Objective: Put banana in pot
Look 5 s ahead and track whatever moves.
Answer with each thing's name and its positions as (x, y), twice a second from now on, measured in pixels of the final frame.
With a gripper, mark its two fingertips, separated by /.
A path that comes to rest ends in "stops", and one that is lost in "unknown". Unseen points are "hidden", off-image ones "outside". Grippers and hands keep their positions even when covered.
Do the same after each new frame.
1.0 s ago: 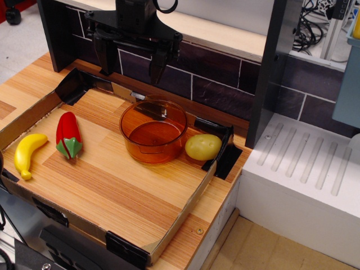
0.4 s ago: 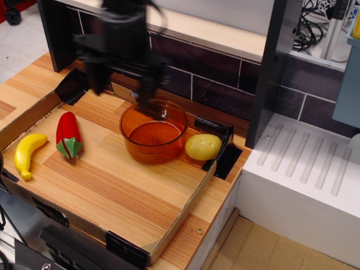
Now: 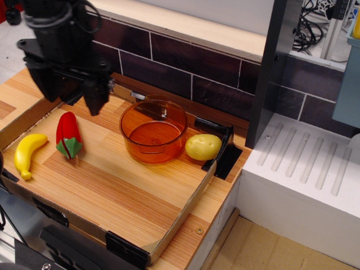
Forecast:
yellow toy banana: (26, 152) (26, 152) (26, 152) (26, 152) (26, 152) (26, 152) (26, 152) (18, 147) (17, 124) (75, 105) (124, 113)
black robot gripper: (51, 101)/(95, 115) (12, 111)/(52, 125) (0, 124)/(25, 138) (0, 138)/(28, 152) (1, 143)/(33, 156) (3, 148)/(38, 160) (8, 150)/(42, 162) (6, 150)/(28, 157) (5, 127)/(28, 134) (61, 110)/(87, 113) (111, 117)/(136, 120)

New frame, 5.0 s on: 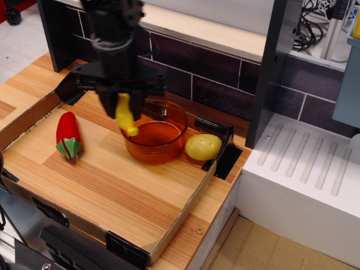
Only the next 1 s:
yellow toy banana: (124, 113) (138, 120) (139, 130)
black robot gripper: (111, 117)/(136, 120) (125, 116)/(158, 119) (118, 110)/(163, 113)

